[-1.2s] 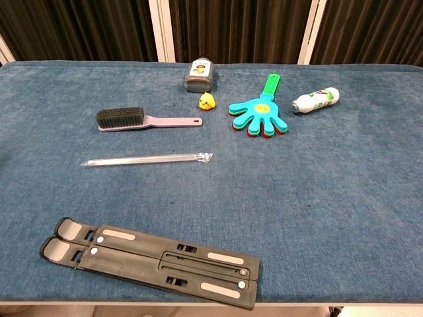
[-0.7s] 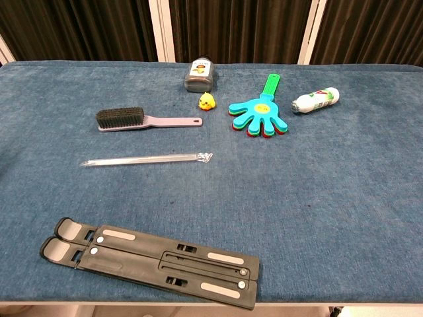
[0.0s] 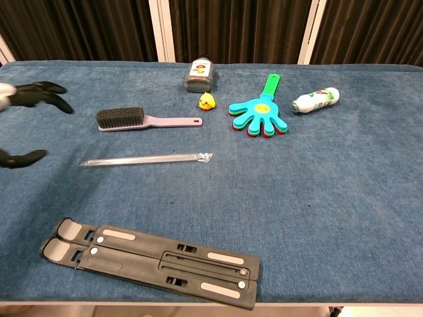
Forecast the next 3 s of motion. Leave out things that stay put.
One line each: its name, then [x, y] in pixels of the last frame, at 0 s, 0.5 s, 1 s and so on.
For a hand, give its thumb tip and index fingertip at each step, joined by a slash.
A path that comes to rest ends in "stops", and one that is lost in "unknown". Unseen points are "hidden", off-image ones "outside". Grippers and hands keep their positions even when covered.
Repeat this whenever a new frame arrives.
clear plastic-wrapped straw: [147, 160] [147, 160] [147, 160] [147, 161] [140, 138] [127, 95] [115, 57]
left robot hand: [46, 153]/[72, 112] [86, 161]/[103, 134] [108, 168]/[119, 150] [129, 170]/[136, 156] [133, 146]/[138, 134] [119, 102]/[123, 89] [106, 63]/[110, 50]

